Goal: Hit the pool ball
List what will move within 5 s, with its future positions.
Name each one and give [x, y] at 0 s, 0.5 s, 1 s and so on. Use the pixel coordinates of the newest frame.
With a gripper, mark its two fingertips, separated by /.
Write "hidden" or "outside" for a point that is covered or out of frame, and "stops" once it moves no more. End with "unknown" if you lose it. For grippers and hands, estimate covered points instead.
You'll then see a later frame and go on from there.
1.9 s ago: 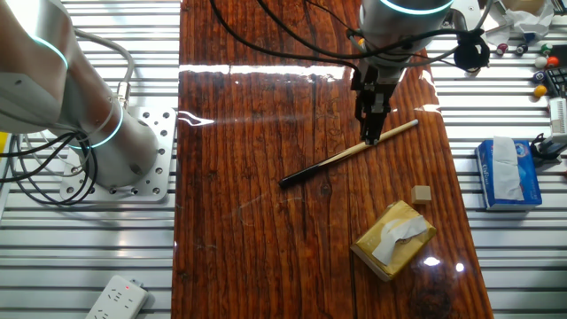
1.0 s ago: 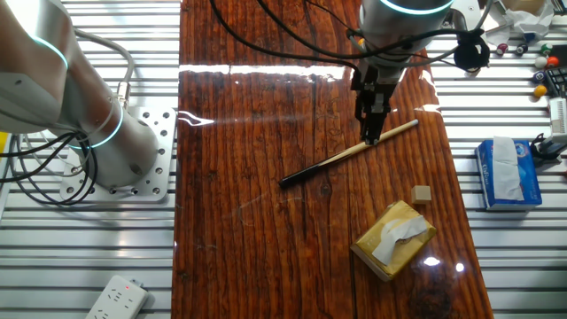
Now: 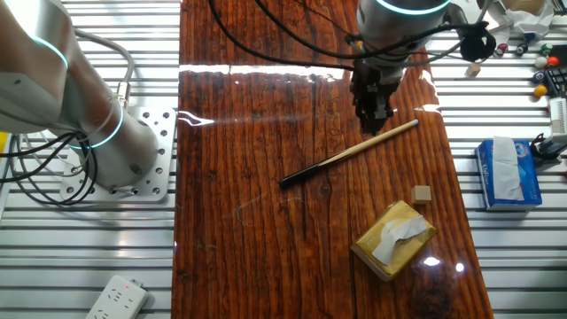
gripper: [357, 102]/[366, 132] [361, 116]/[362, 120] [362, 118]/[362, 118] [362, 117]/[362, 117] [362, 117]/[362, 117] [360, 123]/[360, 123] [354, 134]/[354, 134] [344, 148]/[344, 148] [335, 156]/[335, 156] stops

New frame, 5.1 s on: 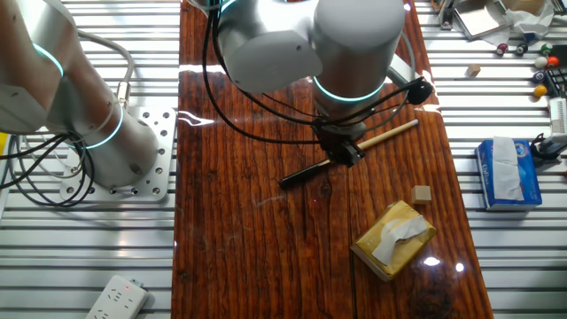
gripper: [333, 159]/[333, 159] [333, 159]/[333, 159] [333, 158]/[333, 158] [333, 159]/[333, 159] [333, 158]/[333, 158] [332, 159]/[332, 159] [331, 156]/[335, 161] [327, 152]/[339, 165] [327, 155]/[337, 167] [325, 160]/[331, 167] [323, 159]/[335, 172]

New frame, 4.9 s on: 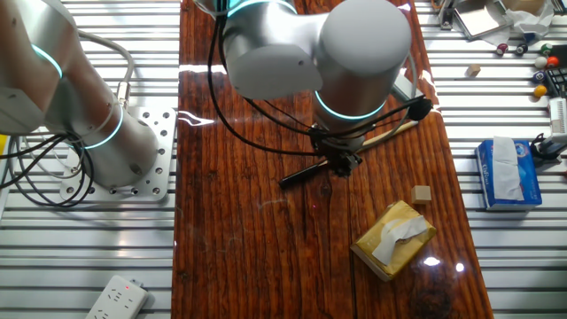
small wooden pool cue with black handle: [347, 153] [347, 153] [347, 153] [348, 154] [348, 155] [348, 155] [348, 150] [348, 143] [346, 137] [347, 128] [349, 119]
gripper: [323, 158]/[335, 172] [324, 158]/[336, 171] [324, 159]/[336, 172] [326, 162]/[333, 170] [327, 164]/[333, 170] [327, 164]/[332, 169] [329, 159]/[334, 164] [333, 155]/[338, 159] [335, 149]/[341, 151] [338, 142]/[345, 144] [341, 138]/[348, 140]

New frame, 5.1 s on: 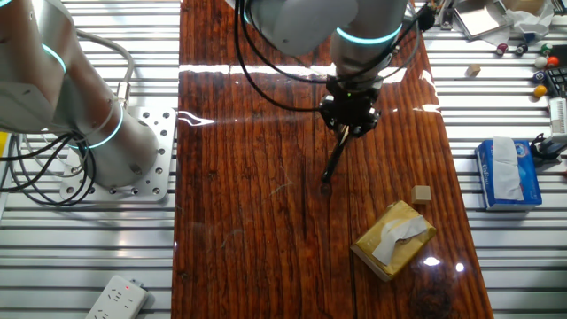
small wooden pool cue with black handle: [350, 118] [349, 116] [352, 112] [353, 109] [353, 108] [355, 103] [358, 95] stops
gripper: [341, 138]/[348, 140] [341, 137]/[348, 138] [343, 134]/[350, 135] [346, 131]/[353, 132] [347, 131]/[353, 132] [351, 125]/[358, 126] [354, 119]/[361, 120] stops

